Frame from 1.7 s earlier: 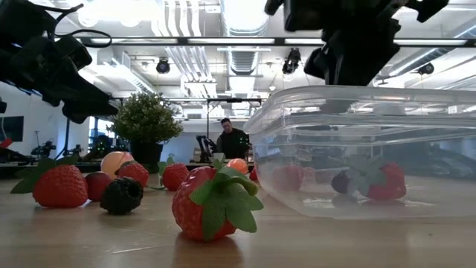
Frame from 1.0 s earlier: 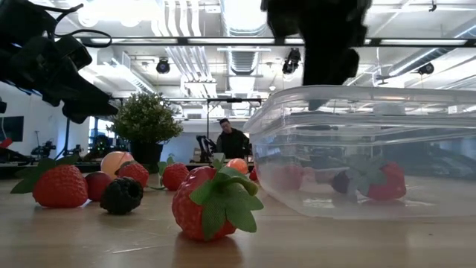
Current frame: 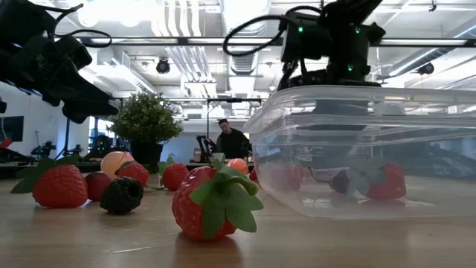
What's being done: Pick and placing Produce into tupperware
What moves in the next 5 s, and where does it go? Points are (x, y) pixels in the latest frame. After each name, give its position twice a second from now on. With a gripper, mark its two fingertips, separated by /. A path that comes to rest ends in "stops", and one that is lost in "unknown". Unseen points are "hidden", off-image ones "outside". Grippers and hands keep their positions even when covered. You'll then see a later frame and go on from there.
dark red cherry: (324, 176) (324, 176) (324, 176) (324, 176) (324, 176) (324, 176) (323, 175) (316, 156) (323, 120) (344, 132) (334, 183)
robot's right gripper: (337, 161)/(332, 161) (320, 164)/(329, 167) (317, 162)/(321, 163) (324, 170)/(327, 170) (325, 176)/(328, 176) (321, 180)/(324, 180) (330, 181)/(332, 180) (322, 162)/(322, 162) (333, 96)/(332, 100) (355, 110)/(354, 119) (308, 113)/(318, 120)

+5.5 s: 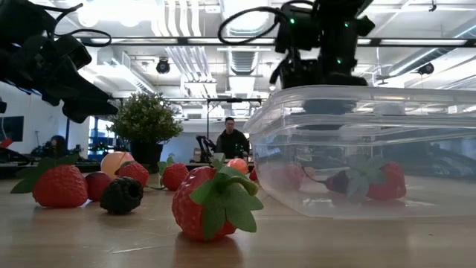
red raspberry: (308, 175) (308, 175) (308, 175) (308, 175) (300, 128) (303, 145) (307, 162) (308, 176) (302, 178) stops
robot's right gripper: (321, 146)/(315, 146) (314, 168)/(307, 166) (311, 180)/(306, 175) (311, 175)/(309, 174) (294, 108)/(294, 110) (320, 91)/(316, 96) (324, 112)/(323, 117) (312, 111)/(317, 121) (289, 115)/(299, 120) (317, 146)/(316, 148) (305, 163)/(304, 165)

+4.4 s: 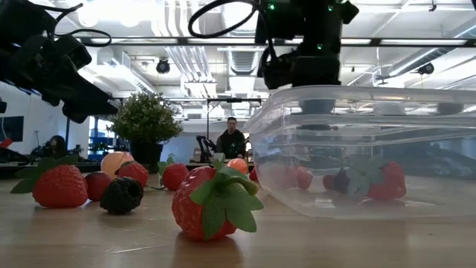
strawberry with green leaves: (291, 176) (291, 176) (291, 176) (291, 176) (291, 176) (291, 176) (311, 138) (331, 99) (338, 110) (329, 177) (329, 177)
robot's right gripper: (310, 141)/(311, 143) (303, 160)/(303, 163) (297, 167)/(296, 169) (292, 175)/(294, 177) (283, 172)/(287, 172) (292, 179)/(296, 179) (295, 177)/(298, 177) (303, 108)/(306, 115) (356, 91)/(357, 108) (288, 73)/(298, 94) (288, 135)/(285, 140)

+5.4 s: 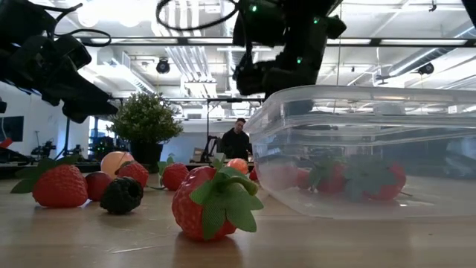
robot's right gripper: (273, 158)/(276, 160) (275, 144)/(277, 154) (275, 158)/(278, 163) (282, 152)/(293, 160) (270, 166)/(286, 173) (277, 160)/(296, 163) (261, 158)/(284, 164) (270, 168)/(288, 171) (267, 175)/(285, 178) (273, 179)/(289, 181) (276, 180)/(285, 181)

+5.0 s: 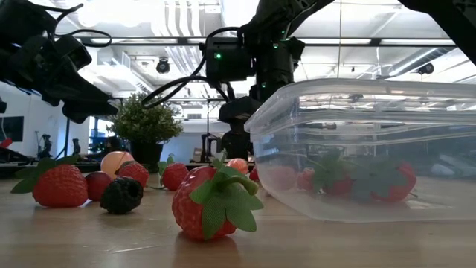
red cherry: hidden (277, 153) (332, 49) hidden hidden hidden hidden hidden hidden hidden hidden
small red berry: (256, 174) (256, 174) (256, 174) (256, 174) (256, 174) (256, 174) (256, 174) (256, 174) (256, 174) (256, 174) (261, 161)
robot's right gripper: (276, 180)/(285, 181) (266, 145)/(274, 147) (331, 49)/(341, 58) (337, 81)/(362, 92) (292, 106)/(311, 115) (270, 129)/(275, 134) (264, 150)/(264, 154) (258, 164)/(261, 165) (258, 172)/(261, 170) (263, 176)/(265, 175) (256, 172)/(259, 172)

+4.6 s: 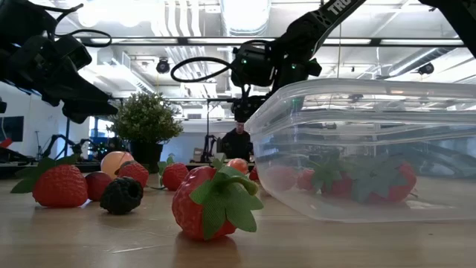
small red berry: (256, 174) (262, 158) (281, 131) (333, 74) hidden hidden hidden hidden hidden hidden hidden
small orange fruit: (237, 168) (235, 168) (234, 168) (234, 168) (234, 168) (234, 168) hidden hidden hidden hidden (343, 169)
robot's right gripper: (262, 176)/(264, 175) (255, 168)/(258, 168) (295, 130)/(294, 132) (360, 95)/(354, 108) (272, 94)/(283, 106) (225, 149)/(217, 141) (237, 130)/(235, 128) (321, 116)/(338, 117) (367, 139)/(396, 143) (360, 167)/(378, 164) (316, 139)/(327, 138)

